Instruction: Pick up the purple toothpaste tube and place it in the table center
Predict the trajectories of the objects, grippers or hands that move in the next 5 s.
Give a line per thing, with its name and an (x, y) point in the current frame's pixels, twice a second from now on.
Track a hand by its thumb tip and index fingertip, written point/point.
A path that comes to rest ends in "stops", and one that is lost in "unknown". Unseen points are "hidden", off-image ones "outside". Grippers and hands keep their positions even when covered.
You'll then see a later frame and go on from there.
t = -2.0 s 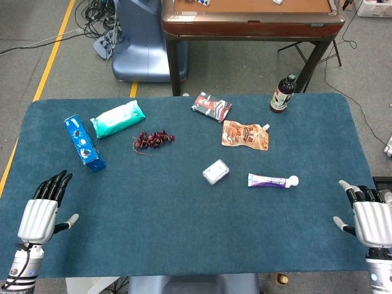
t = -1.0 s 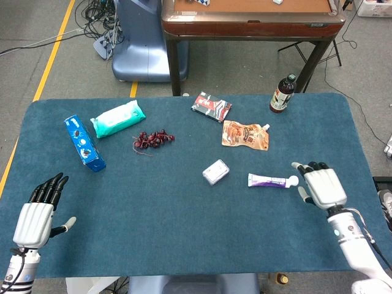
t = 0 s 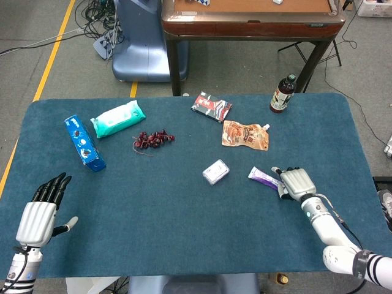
left robot hand: (77, 218)/(70, 176) (77, 217)/(70, 176) (75, 218)/(67, 177) (74, 219)/(67, 178) (74, 220)/(67, 178) (73, 220)/(66, 178) (72, 220)/(65, 178) (71, 221)/(64, 178) (70, 221)/(62, 179) (70, 221)/(62, 179) (71, 220)/(65, 178)
right robot hand: (280, 187)/(273, 169) (273, 202)/(270, 183) (281, 201)/(275, 169) (283, 195)/(275, 161) (279, 199)/(267, 166) (270, 197)/(254, 165) (265, 192)/(252, 161) (266, 192)/(260, 173) (264, 190)/(258, 176) stops

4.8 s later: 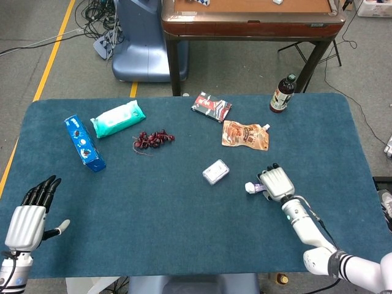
purple toothpaste tube: (269, 187) (266, 183) (258, 184) (239, 188) (218, 192) (203, 192) (196, 191) (194, 188) (197, 186) (191, 195) (175, 206)
left robot hand: (69, 221)/(61, 179) (76, 219)/(72, 177) (94, 216)/(101, 174) (120, 211)/(137, 177) (142, 209)/(165, 182) (154, 213)/(178, 190) (151, 216)/(175, 192) (150, 216)/(172, 193) (144, 209)/(163, 182) (134, 194)/(141, 170) (126, 186)/(135, 160)
right robot hand: (265, 193)/(259, 178) (263, 189)/(258, 175) (257, 189)/(251, 175) (240, 193)/(232, 179) (221, 195)/(211, 183) (206, 196)/(195, 183) (201, 194)/(190, 182) (198, 192)/(189, 180) (199, 190)/(192, 178) (191, 199)/(188, 187) (174, 211)/(174, 198)

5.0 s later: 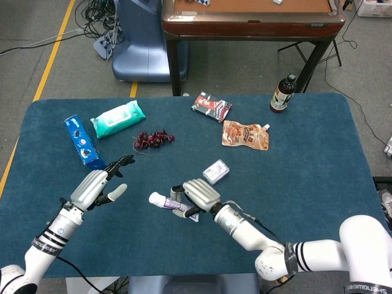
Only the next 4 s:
purple toothpaste tube: (175, 206) (161, 209) (150, 210) (142, 210) (141, 209) (155, 206) (193, 203) (204, 200) (201, 204)
left robot hand: (126, 186)/(135, 160) (135, 187)/(143, 160) (144, 187)/(150, 158) (150, 187)/(155, 157) (152, 187)/(156, 157) (145, 185)/(149, 154) (136, 187)/(138, 156) (132, 187)/(132, 157) (123, 187)/(120, 155)
right robot hand: (174, 211)/(174, 198) (160, 213)/(162, 200) (148, 214)/(151, 201) (139, 214)/(144, 201) (138, 213)/(143, 200) (152, 209)/(154, 197) (191, 207)/(188, 196) (204, 207)/(194, 191) (228, 191)/(217, 158)

